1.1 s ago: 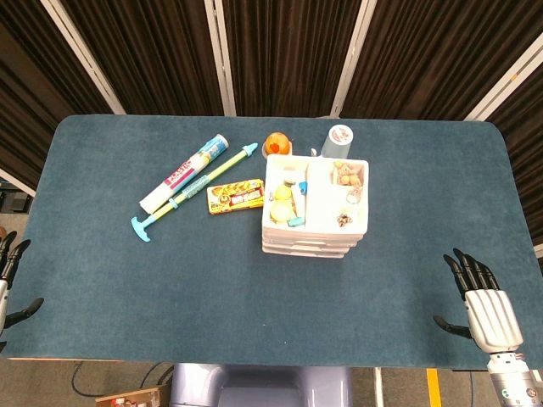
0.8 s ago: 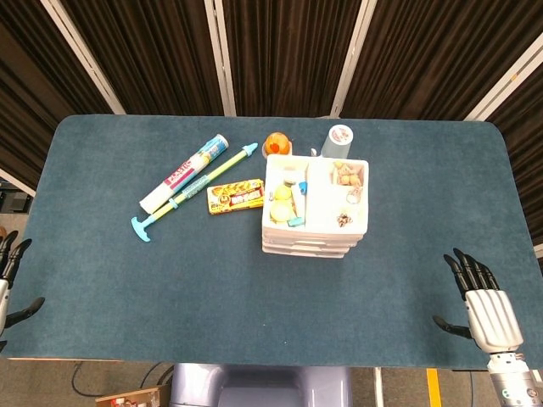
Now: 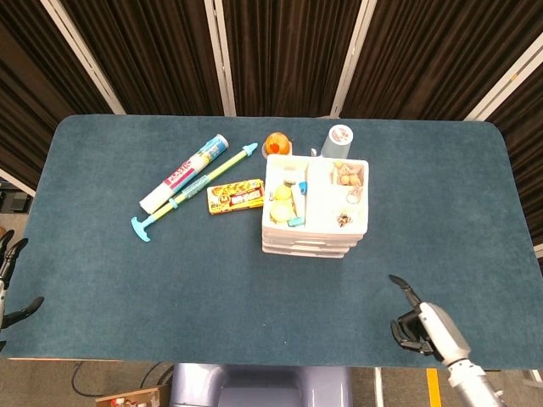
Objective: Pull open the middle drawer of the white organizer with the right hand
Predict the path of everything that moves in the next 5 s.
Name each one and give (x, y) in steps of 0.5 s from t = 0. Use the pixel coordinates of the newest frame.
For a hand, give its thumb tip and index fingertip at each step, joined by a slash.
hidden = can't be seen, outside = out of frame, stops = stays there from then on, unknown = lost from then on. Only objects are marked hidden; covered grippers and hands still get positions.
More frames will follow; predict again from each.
clear plastic drawer: (311, 214) (311, 214) (311, 214) (311, 214) (311, 214) (311, 214) (311, 214) (311, 214) (311, 214) (308, 217) (309, 226)
left robot hand: (43, 298)/(27, 239) (47, 298)/(32, 240) (48, 299)/(35, 241) (48, 298)/(35, 240) (50, 299)/(36, 241) (50, 299)/(36, 241) (50, 300)/(36, 242) stops
right robot hand: (392, 322)/(389, 276) (359, 304)/(356, 265) (329, 289)/(330, 253) (313, 284)/(316, 248) (306, 276)/(310, 242) (299, 271)/(295, 243) (300, 263)/(289, 242) (303, 264)/(294, 243) (305, 260)/(298, 241) (295, 268)/(290, 247) (295, 279)/(289, 259)

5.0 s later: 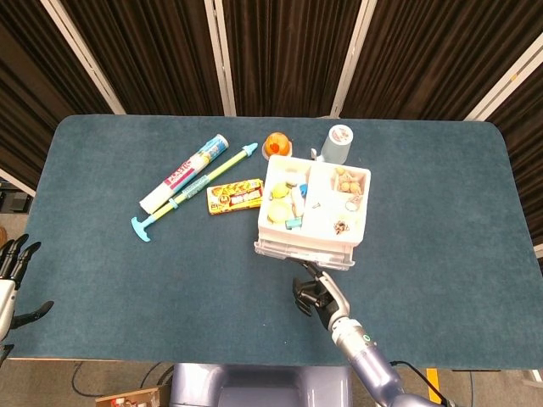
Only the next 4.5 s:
clear plastic drawer: (309, 226) (310, 226) (310, 226) (310, 226) (310, 226) (310, 226) (308, 232) (307, 244) (304, 254) (304, 257)
right robot hand: (295, 279)/(289, 259) (290, 299)/(293, 268) (308, 310)/(305, 274) (318, 303)/(312, 267) (315, 287)/(309, 250) (315, 281)/(308, 250) (313, 287)/(303, 265) (314, 299)/(302, 278) (312, 309)/(299, 285) (318, 314)/(309, 273)

